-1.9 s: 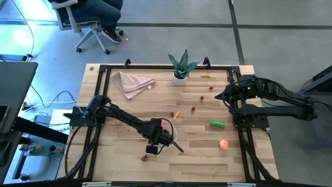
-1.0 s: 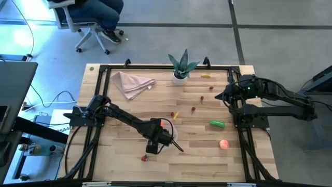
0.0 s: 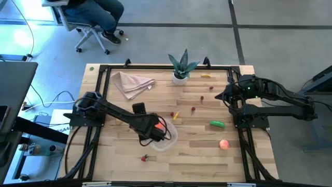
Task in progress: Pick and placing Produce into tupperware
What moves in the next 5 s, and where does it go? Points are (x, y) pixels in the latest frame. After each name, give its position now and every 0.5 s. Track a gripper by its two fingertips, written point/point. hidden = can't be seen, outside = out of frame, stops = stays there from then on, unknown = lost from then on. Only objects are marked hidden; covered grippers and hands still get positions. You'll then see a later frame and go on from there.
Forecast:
robot's left gripper: (142, 114)/(143, 120) (122, 113)/(125, 118) (116, 117)/(120, 118) (115, 120)/(119, 122) (120, 117)/(123, 119) (119, 112)/(122, 115) (117, 110)/(122, 115) (117, 113)/(121, 120) (118, 115)/(122, 122) (116, 115)/(122, 123) (117, 117)/(122, 125)

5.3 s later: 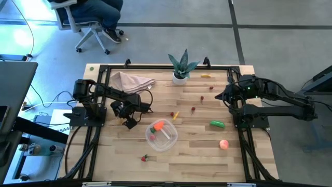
robot's left gripper: (116, 117)/(122, 124) (114, 118)/(120, 125) (116, 117)/(120, 125) (116, 116)/(120, 124) (117, 117)/(120, 124) (117, 117)/(120, 123) (118, 117)/(120, 123) (126, 114)/(128, 120) (140, 111)/(142, 117) (160, 118)/(161, 125) (164, 129)/(164, 135)

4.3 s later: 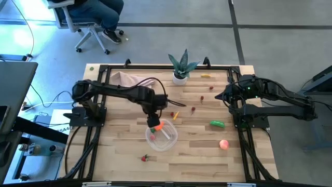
robot's left gripper: (153, 113)/(154, 119) (164, 126)/(163, 132) (163, 131)/(163, 137) (162, 133)/(161, 139) (162, 133)/(161, 140) (162, 134)/(161, 140) (161, 135)/(160, 141) (162, 133)/(161, 139) (162, 132)/(161, 139) (153, 128)/(153, 135) (145, 138)/(145, 146)

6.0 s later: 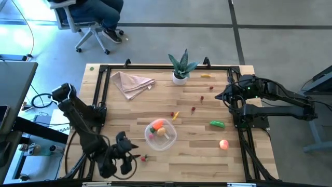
robot's left gripper: (139, 148)/(141, 156) (140, 152)/(142, 159) (142, 155)/(144, 162) (142, 157)/(144, 163) (143, 155)/(145, 162) (144, 153)/(145, 160) (143, 153)/(144, 159) (143, 153)/(144, 159) (143, 153)/(144, 159) (143, 154)/(145, 159) (153, 152)/(154, 157)

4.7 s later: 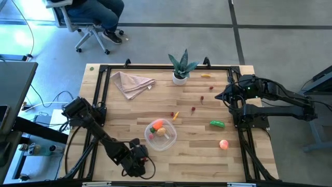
red toy strawberry: (145, 159) hidden hidden hidden hidden hidden hidden hidden hidden hidden (159, 141)
robot's left gripper: (147, 155)/(148, 160) (159, 142)/(160, 148) (156, 132)/(157, 137) (157, 137)/(158, 142) (159, 138)/(159, 143) (159, 139)/(160, 144) (159, 138)/(160, 145) (159, 138)/(161, 147) (158, 129)/(160, 138) (153, 119)/(156, 128) (171, 140)/(170, 150)

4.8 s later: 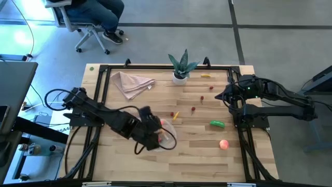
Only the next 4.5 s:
robot's left gripper: (158, 120)/(161, 130) (167, 139)/(166, 146) (151, 123)/(150, 126) (140, 122)/(140, 125) (136, 119)/(136, 122) (136, 120)/(136, 123) (135, 119)/(135, 122) (132, 120)/(132, 123) stops
robot's right gripper: (215, 98)/(215, 98) (215, 98)/(215, 98) (215, 98)/(215, 98) (215, 98)/(215, 98) (215, 98)/(215, 98) (215, 98)/(215, 98) (215, 98)/(215, 98) (215, 98)/(215, 98) (215, 98)/(215, 98) (208, 94)/(208, 93)

